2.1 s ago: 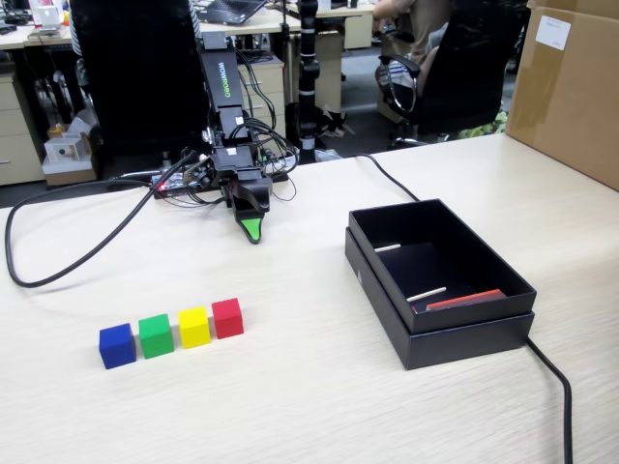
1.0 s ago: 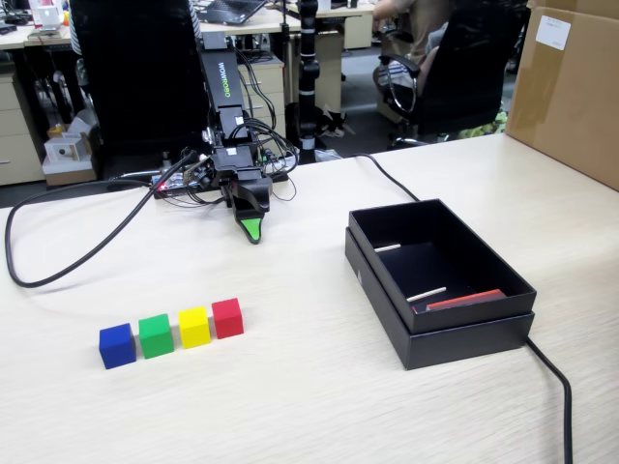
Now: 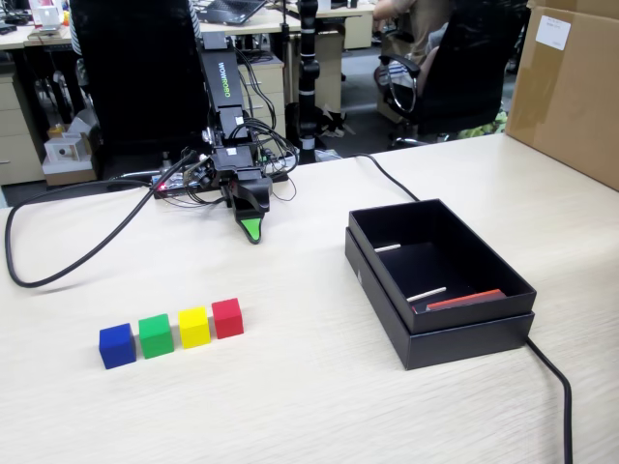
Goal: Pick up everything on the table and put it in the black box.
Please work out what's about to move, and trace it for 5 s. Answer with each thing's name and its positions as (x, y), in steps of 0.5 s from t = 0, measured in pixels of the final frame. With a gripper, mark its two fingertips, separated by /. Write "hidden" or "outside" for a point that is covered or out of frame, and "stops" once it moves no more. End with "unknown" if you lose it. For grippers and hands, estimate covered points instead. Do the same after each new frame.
blue cube: (117, 346) (117, 346) (117, 346) (117, 346) (117, 346) (117, 345) (116, 342) (188, 208) (344, 177) (383, 212) (395, 250)
black robot gripper: (255, 241)/(262, 213) (257, 241)/(264, 213) (247, 232)/(255, 217) (199, 252)/(197, 256) (131, 295)/(113, 318) (119, 319)/(100, 343) (122, 336)/(107, 361) (188, 205)/(185, 224) (333, 182)/(352, 190) (372, 206)/(392, 214) (350, 206)/(373, 209)

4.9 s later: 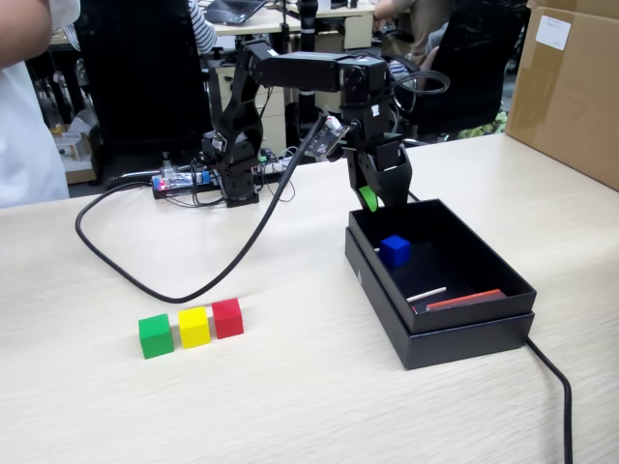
green cube: (156, 335) (156, 335) (156, 335) (154, 332) (151, 327) (275, 217) (370, 186) (408, 215) (422, 248) (430, 268) (430, 268)
black robot gripper: (373, 211)/(399, 217) (259, 188)/(268, 180) (184, 266)/(174, 283) (155, 308)/(140, 334) (155, 321)/(143, 345) (270, 218)/(279, 232) (360, 190)/(380, 198) (387, 196)/(411, 200) (385, 191)/(412, 190) (342, 201)/(363, 201) (238, 233)/(242, 243)

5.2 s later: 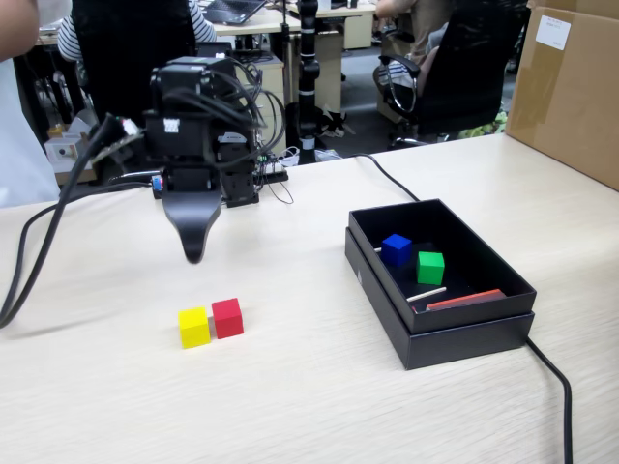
yellow cube: (194, 327) (194, 327) (194, 327) (185, 282) (287, 204) (382, 195) (404, 229) (416, 242) (429, 248) stops
black robot gripper: (196, 246)/(193, 260) (195, 295)/(189, 317) (194, 319)/(185, 346) (185, 277)/(174, 302) (278, 206)/(287, 220) (370, 199)/(389, 208) (386, 219)/(408, 229) (337, 223)/(354, 229) (274, 222)/(285, 224) (239, 266)/(243, 278) (229, 292)/(228, 312)

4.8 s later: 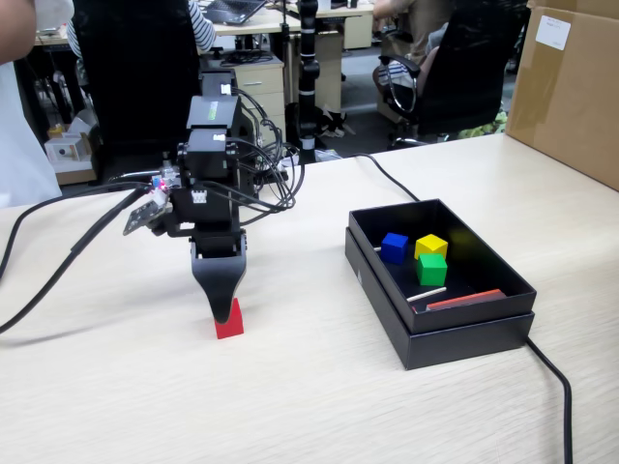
red cube: (227, 318) (244, 293) (260, 267) (381, 220) (418, 242) (409, 262) stops
black robot gripper: (222, 300)/(221, 320) (238, 281)/(238, 301) (253, 263)/(255, 282) (368, 220)/(385, 232) (407, 233)/(431, 242) (386, 218)/(421, 217) (311, 189)/(332, 178) (274, 227)/(278, 213) (262, 241)/(267, 220) (256, 242)/(263, 215) (255, 242)/(262, 214)

